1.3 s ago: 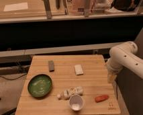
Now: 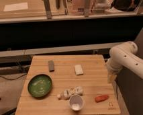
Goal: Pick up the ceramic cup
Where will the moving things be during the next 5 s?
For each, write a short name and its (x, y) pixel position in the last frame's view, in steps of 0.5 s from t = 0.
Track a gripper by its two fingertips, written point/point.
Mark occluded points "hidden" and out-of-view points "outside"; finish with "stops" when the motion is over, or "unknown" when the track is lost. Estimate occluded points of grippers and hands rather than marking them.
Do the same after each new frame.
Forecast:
robot's right gripper: (110, 83)/(106, 67) (110, 83)/(106, 67) (110, 83)/(106, 67) (110, 83)/(106, 67) (108, 85)/(103, 68) (106, 87)/(100, 71) (104, 91)/(95, 74) (99, 94)/(89, 78) (96, 97)/(85, 81) (94, 98)/(82, 83) (93, 98)/(81, 84)

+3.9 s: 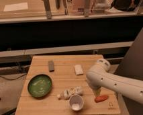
robot's right gripper: (97, 96)/(86, 81) (94, 98)/(83, 83) (93, 98)/(81, 84) (92, 99)/(80, 84) (91, 99)/(79, 84) (91, 99)/(78, 85) (90, 99)/(78, 85) (90, 99)/(78, 85) (89, 99)/(77, 85) stops

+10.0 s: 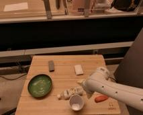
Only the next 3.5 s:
robot's right gripper: (89, 97)/(78, 83) (90, 97)/(79, 82) (91, 96)/(79, 82) (92, 96)/(80, 82) (92, 96)/(81, 82) stops

